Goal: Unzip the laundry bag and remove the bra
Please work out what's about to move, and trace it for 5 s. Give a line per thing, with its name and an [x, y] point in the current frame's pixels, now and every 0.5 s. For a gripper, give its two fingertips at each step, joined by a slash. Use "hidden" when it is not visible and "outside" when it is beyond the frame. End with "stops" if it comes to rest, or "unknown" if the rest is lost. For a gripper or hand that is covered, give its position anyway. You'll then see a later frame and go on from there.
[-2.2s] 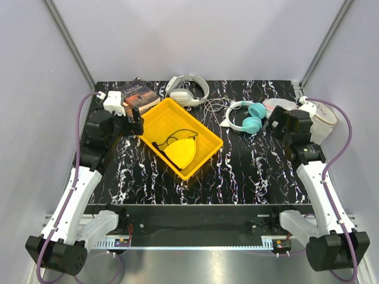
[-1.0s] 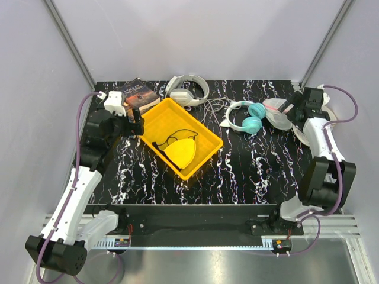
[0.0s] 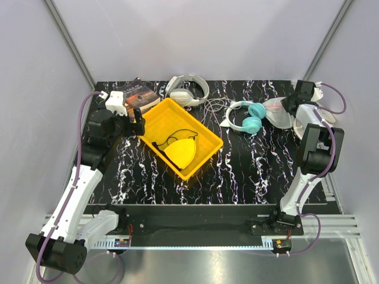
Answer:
white mesh laundry bag with pink zipper: [280, 112] [283, 101] [274, 91] [246, 129] [241, 157] [234, 164] stops
robot's left gripper: [122, 118]/[144, 119] [122, 118]/[144, 119] [121, 117]/[143, 119] [128, 118]/[150, 121] [156, 133]/[176, 136] [174, 159]/[193, 163] [172, 161]/[191, 164] [173, 162]/[192, 168] [218, 158]/[235, 172] [231, 160]/[245, 173] [234, 167]/[234, 167]
robot's right gripper: [284, 104]/[284, 104] [288, 88]/[288, 88] [276, 77]/[276, 77] [250, 121]/[250, 121] [238, 159]/[238, 159] [234, 154]/[249, 160] [233, 137]/[246, 139] [233, 145]/[233, 145] [245, 149]/[245, 149] [253, 146]/[254, 146] [251, 146]/[255, 147]

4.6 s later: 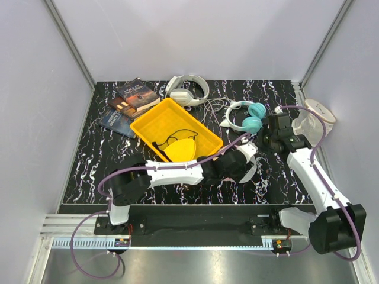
white mesh laundry bag with pink zipper: [234, 164] [232, 166] [230, 168] [228, 169] [228, 169] [227, 170] [227, 171] [226, 174] [225, 177] [223, 181] [224, 183]
robot's left gripper: [232, 161]/[242, 171] [231, 167]/[231, 167] [222, 166]/[222, 166] [222, 167]/[222, 167] [221, 168]/[221, 168] [220, 168]/[220, 168] [219, 168]/[219, 168] [217, 171]/[217, 171] [207, 170]/[215, 181] [218, 158]/[229, 170] [223, 166]/[226, 170]
robot's right gripper: [254, 146]/[255, 147] [249, 147]/[253, 147] [228, 162]/[234, 162] [227, 162]/[234, 161] [226, 162]/[233, 161] [226, 162]/[228, 161] [230, 163]/[230, 163] [234, 159]/[234, 159] [233, 160]/[233, 160] [230, 166]/[230, 166] [231, 167]/[231, 167]

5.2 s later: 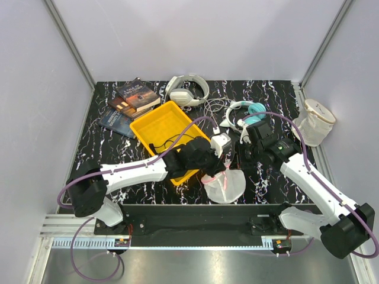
robot's left gripper: [225, 168]/[225, 168] [226, 171]/[226, 171] [220, 179]/[220, 179] [218, 168]/[228, 181] [223, 166]/[230, 175] [226, 171]/[226, 171] [224, 174]/[224, 174] [218, 179]/[218, 179] [214, 174]/[220, 181] [223, 166]/[229, 174] [227, 171]/[227, 171]

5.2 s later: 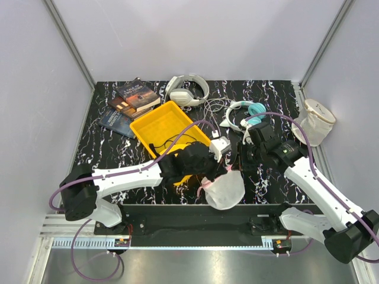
white mesh laundry bag with pink zipper: [223, 189] [222, 190] [221, 191] [221, 191] [220, 193] [219, 192] [217, 189] [216, 186] stops
robot's left gripper: [227, 171]/[227, 171] [221, 176]/[221, 176] [214, 177]/[216, 179] [219, 164]/[228, 176] [226, 170]/[228, 172] [227, 172]/[227, 172] [218, 179]/[218, 179] [212, 177]/[217, 186] [222, 166]/[230, 175] [226, 171]/[226, 171] [224, 174]/[224, 174]

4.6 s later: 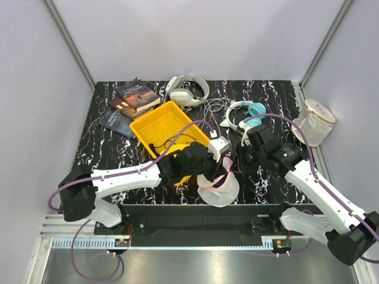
robot's left gripper: [226, 171]/[226, 171] [221, 177]/[221, 177] [214, 176]/[219, 183] [224, 164]/[232, 175] [224, 168]/[231, 177] [227, 174]/[227, 174] [223, 177]/[223, 177] [217, 179]/[218, 179] [221, 164]/[230, 175] [223, 168]/[228, 175] [222, 176]/[222, 176]

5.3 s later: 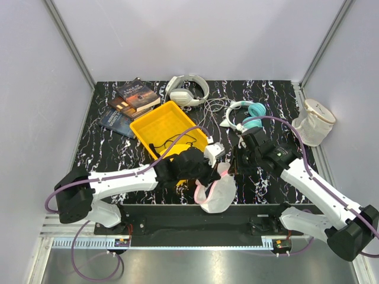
white mesh laundry bag with pink zipper: [216, 190] [212, 191] [207, 192] [209, 193] stops
robot's left gripper: [220, 177]/[220, 177] [215, 180]/[215, 180] [212, 181]/[212, 181] [215, 187]/[223, 201] [191, 163]/[207, 176] [156, 160]/[175, 164] [152, 163]/[170, 165] [150, 167]/[169, 168] [150, 169]/[168, 170] [164, 167]/[179, 170] [184, 179]/[198, 184]
robot's right gripper: [229, 171]/[229, 171] [231, 173]/[231, 173] [229, 174]/[229, 174] [230, 171]/[240, 171] [216, 175]/[226, 171] [189, 185]/[197, 175] [188, 189]/[192, 181] [190, 188]/[193, 182] [193, 186]/[193, 186] [197, 177]/[197, 177] [204, 166]/[204, 166]

